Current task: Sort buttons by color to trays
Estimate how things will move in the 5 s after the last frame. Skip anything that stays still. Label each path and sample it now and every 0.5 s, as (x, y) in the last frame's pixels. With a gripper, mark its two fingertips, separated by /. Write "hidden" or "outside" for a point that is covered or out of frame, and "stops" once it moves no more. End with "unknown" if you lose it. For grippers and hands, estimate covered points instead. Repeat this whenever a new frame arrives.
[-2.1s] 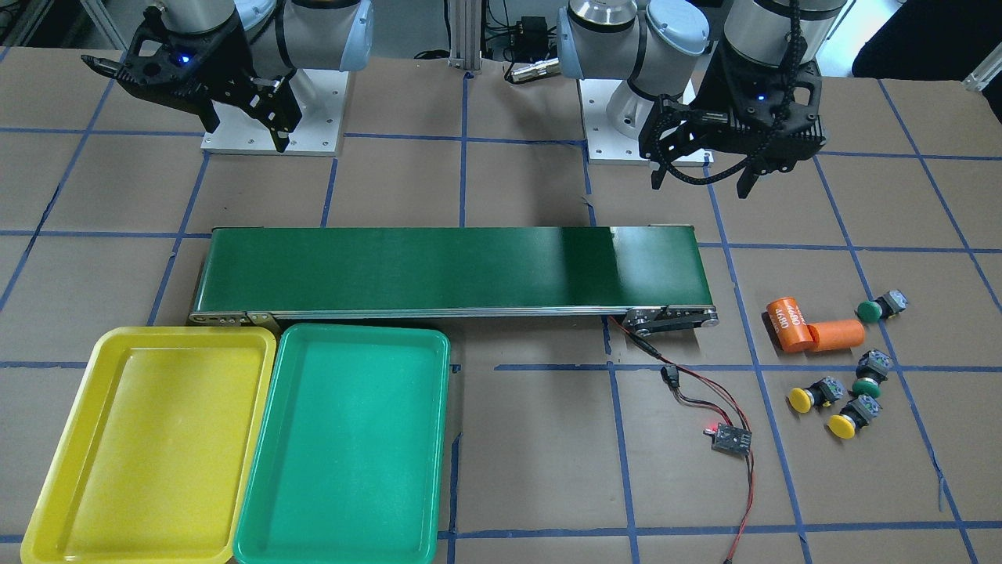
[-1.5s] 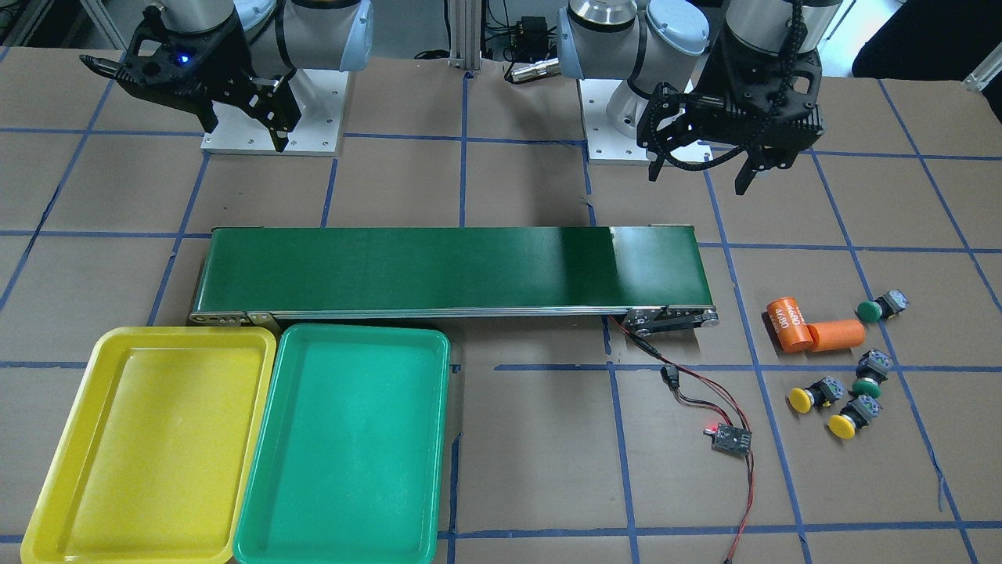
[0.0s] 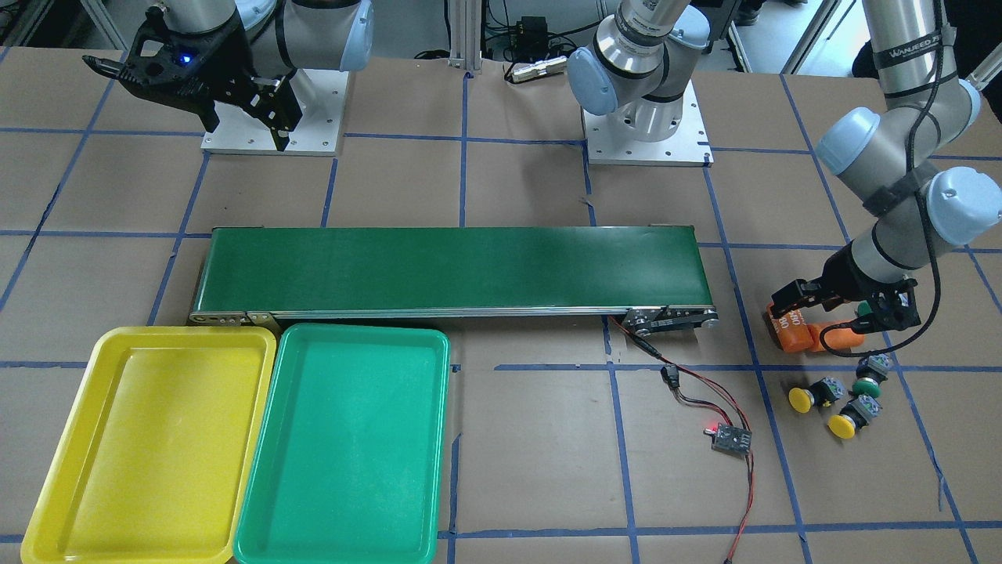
orange cylinder with white lettering: (789, 324) (789, 324) (773, 309) (754, 293) (719, 276) (675, 261) (659, 261) (646, 265) (634, 266) (622, 266) (611, 266)
robot's left gripper: (821, 308)/(774, 315) (806, 314)/(764, 321) (809, 315)/(783, 319) (796, 296)/(766, 291) (730, 278)/(705, 258) (693, 272)/(677, 247) (669, 268)/(657, 243) (681, 280)/(655, 237) (789, 286)/(745, 245) (865, 323)/(821, 280) (868, 345)/(834, 299)

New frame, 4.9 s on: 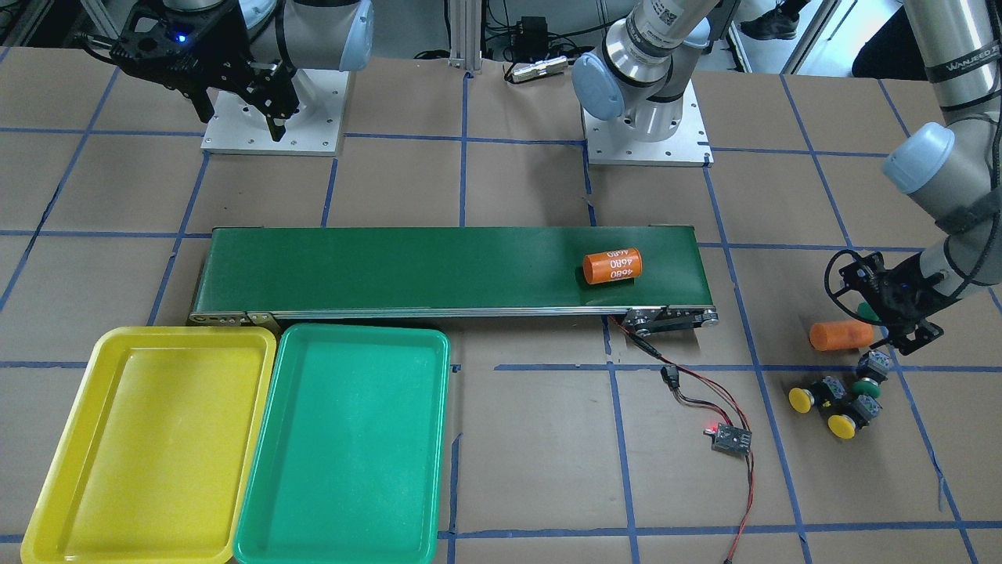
orange cylinder with white lettering: (612, 266) (601, 266) (589, 266) (578, 266) (567, 266) (556, 266) (545, 266) (534, 266) (524, 266) (512, 266) (500, 266)
plain orange cylinder: (841, 335) (841, 335) (837, 329) (831, 319) (783, 288) (725, 269) (674, 263) (640, 260) (630, 260) (620, 260) (608, 260)
robot's left gripper: (871, 344)/(836, 299) (848, 347)/(819, 301) (844, 353)/(818, 310) (838, 343)/(822, 318) (794, 306)/(779, 279) (707, 274)/(694, 247) (659, 269)/(647, 243) (689, 289)/(664, 244) (795, 324)/(762, 273) (829, 391)/(805, 335) (831, 413)/(808, 359)

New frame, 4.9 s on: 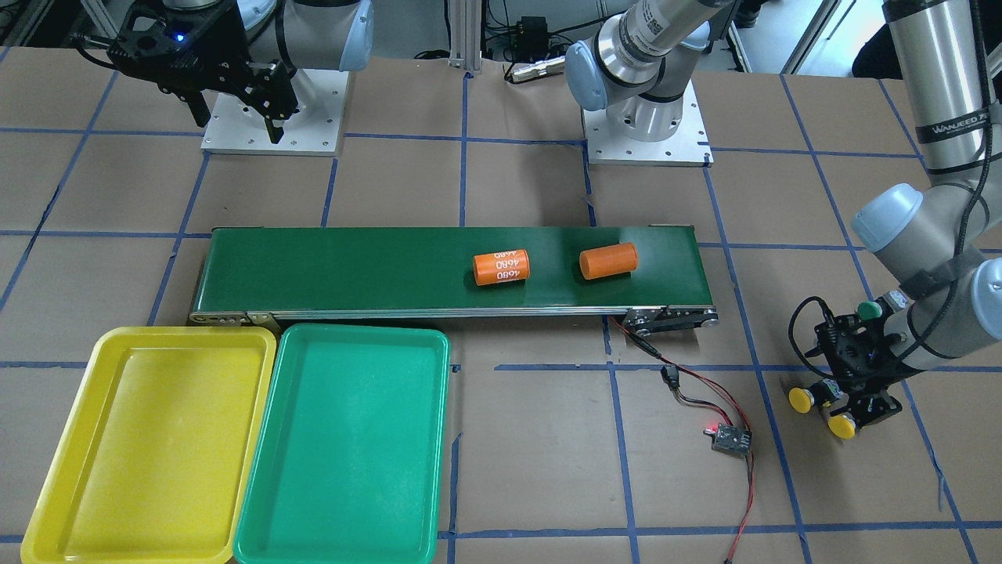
orange cylinder with white lettering: (501, 266) (492, 267) (483, 268) (469, 268) (456, 268) (443, 268) (430, 268) (417, 268) (405, 268) (393, 268) (381, 268)
plain orange cylinder: (609, 260) (600, 260) (591, 260) (578, 261) (565, 262) (553, 262) (540, 262) (528, 262) (516, 262) (505, 262) (494, 262)
yellow push button: (816, 395) (815, 387) (809, 375) (746, 324) (682, 272) (660, 263) (643, 260) (626, 256) (614, 255) (603, 255) (593, 255)
yellow push button: (853, 417) (853, 417) (853, 417) (853, 417) (853, 417) (853, 417) (853, 417) (853, 417) (853, 417) (853, 417) (838, 400)
robot's left gripper: (834, 412)/(810, 358) (806, 403)/(795, 376) (805, 376)/(796, 357) (737, 314)/(725, 297) (675, 273)/(657, 264) (654, 263)/(635, 259) (704, 277)/(649, 272) (833, 337)/(772, 331) (885, 402)/(827, 392) (889, 424)/(833, 406) (860, 411)/(831, 401)

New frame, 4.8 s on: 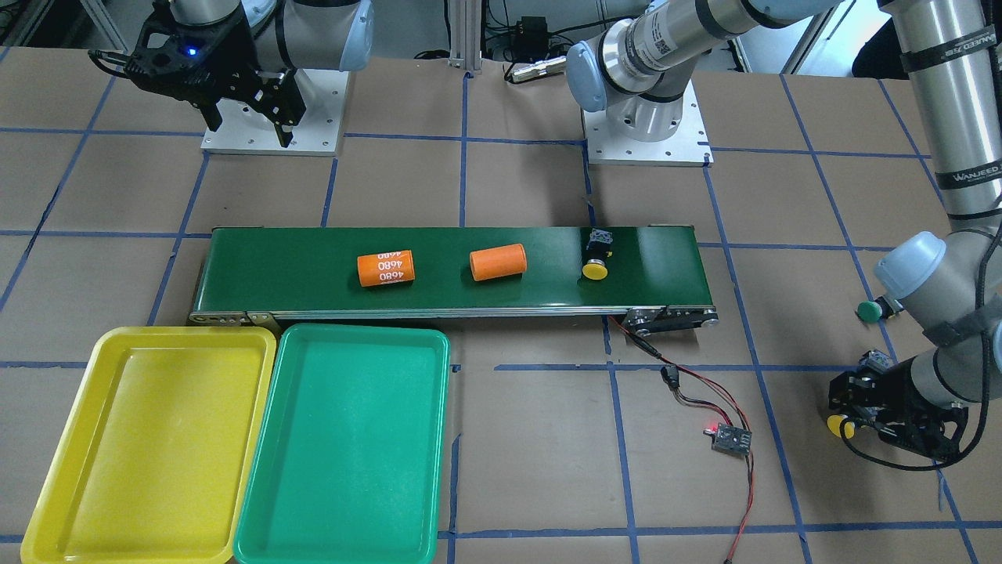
orange cylinder with white lettering: (385, 268) (376, 268) (366, 268) (353, 268) (338, 268) (327, 268) (315, 268) (304, 268) (291, 269) (279, 269) (268, 269)
plain orange cylinder: (498, 262) (489, 262) (480, 262) (467, 262) (452, 262) (441, 262) (429, 263) (418, 263) (407, 263) (395, 263) (385, 263)
yellow push button: (596, 255) (588, 255) (579, 255) (566, 256) (553, 257) (542, 257) (531, 257) (520, 257) (509, 257) (499, 257) (488, 257)
yellow push button: (853, 417) (813, 374) (773, 331) (706, 291) (648, 270) (637, 269) (625, 267) (614, 267) (602, 267) (591, 268) (581, 268)
green push button: (871, 374) (871, 374) (871, 374) (871, 374) (871, 374) (871, 374) (871, 374) (869, 373) (866, 371) (863, 368) (803, 332)
robot's left gripper: (876, 420)/(829, 404) (844, 381)/(819, 373) (749, 293)/(724, 291) (675, 248)/(652, 250) (675, 261)/(639, 265) (747, 270)/(691, 273) (860, 316)/(804, 302) (897, 364)/(841, 344) (894, 383)/(840, 361) (879, 381)/(840, 364) (813, 336)/(790, 330)
robot's right gripper: (286, 147)/(222, 132) (286, 146)/(222, 132) (286, 146)/(222, 131) (287, 146)/(223, 131) (287, 142)/(223, 128) (288, 139)/(224, 124) (293, 141)/(230, 128) (309, 143)/(248, 133) (324, 144)/(265, 137) (328, 162)/(270, 152) (357, 172)/(299, 162)

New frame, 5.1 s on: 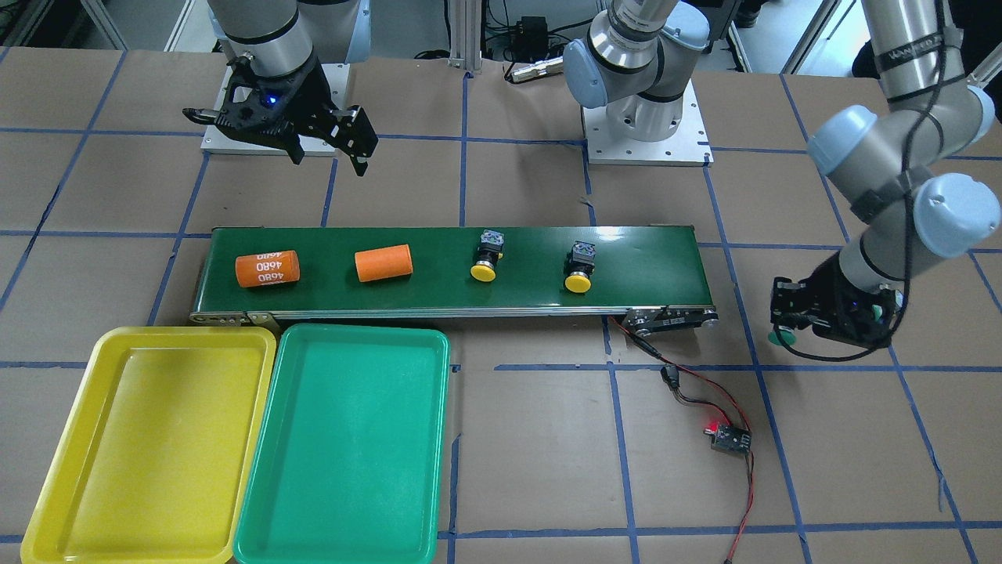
orange cylinder with white lettering: (266, 269) (255, 269) (244, 269) (233, 269) (221, 269) (202, 275) (170, 293) (138, 311) stops
plain orange cylinder: (384, 263) (373, 263) (362, 263) (351, 263) (339, 263) (328, 263) (316, 263) (304, 263) (292, 263) (280, 263) (268, 263)
yellow push button: (487, 257) (476, 257) (465, 258) (454, 258) (441, 258) (400, 267) (301, 297) (203, 328) (192, 364) (195, 401) (196, 414)
yellow push button: (579, 268) (569, 268) (559, 268) (548, 268) (538, 268) (527, 268) (516, 268) (504, 268) (493, 269) (481, 269) (470, 269)
green push button: (792, 326) (738, 309) (683, 293) (629, 276) (617, 276) (605, 276) (595, 276) (584, 276) (573, 276) (561, 276) (550, 276)
green push button: (883, 307) (883, 307) (883, 307) (883, 307) (883, 307) (883, 307) (884, 308) (884, 309) (853, 299) (816, 287) (762, 280)
robot's left gripper: (796, 327)/(773, 321) (700, 284)/(677, 282) (653, 273)/(630, 273) (702, 270)/(647, 271) (833, 296)/(776, 286) (903, 321)/(850, 293) (914, 336)/(873, 297) (911, 338)/(874, 300) (886, 313)/(869, 299) (841, 292)/(820, 282) (737, 261)/(714, 257)
robot's right gripper: (361, 174)/(304, 163) (399, 192)/(343, 180) (440, 230)/(386, 218) (467, 251)/(414, 240) (465, 264)/(416, 252) (440, 260)/(421, 254) (398, 268)/(378, 261) (235, 329)/(214, 321) (180, 390)/(157, 384) (184, 401)/(144, 391) (194, 353)/(129, 336)

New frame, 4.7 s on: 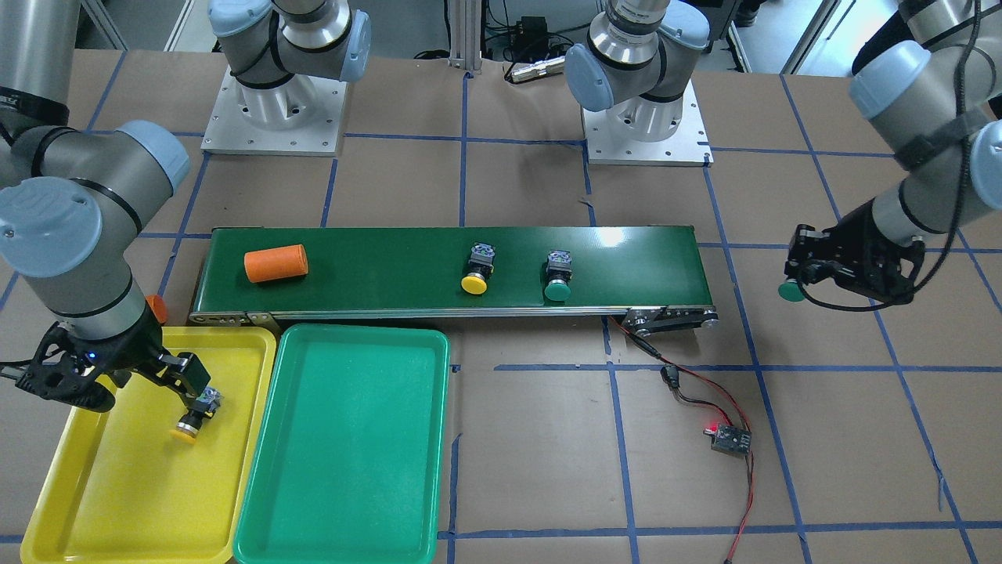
plain orange cylinder: (276, 263) (264, 263) (251, 263) (239, 263) (227, 263) (215, 263) (204, 262) (180, 269) (157, 277) (162, 255) (162, 258)
yellow push button: (478, 269) (466, 269) (455, 269) (443, 269) (432, 269) (420, 269) (409, 269) (399, 269) (389, 270) (378, 272) (375, 274)
green push button: (557, 276) (546, 276) (535, 276) (523, 276) (513, 276) (502, 276) (491, 276) (482, 276) (472, 276) (458, 277) (449, 277)
green push button: (803, 284) (741, 278) (679, 272) (643, 269) (630, 269) (618, 268) (608, 269) (599, 269) (590, 269) (577, 269) (568, 269)
robot's left gripper: (812, 281)/(790, 273) (701, 252)/(679, 251) (662, 255)/(641, 259) (676, 262)/(636, 270) (729, 270)/(666, 280) (749, 253)/(673, 256) (749, 251)/(675, 254) stops
robot's right gripper: (190, 399)/(133, 384) (203, 298)/(137, 280) (278, 218)/(215, 204) (283, 215)/(220, 199) (299, 213)/(236, 199) (317, 218)/(255, 205) (351, 239)/(291, 225) (381, 263)/(324, 246) (406, 284)/(351, 270) (405, 290)/(355, 276) (388, 283)/(366, 276)

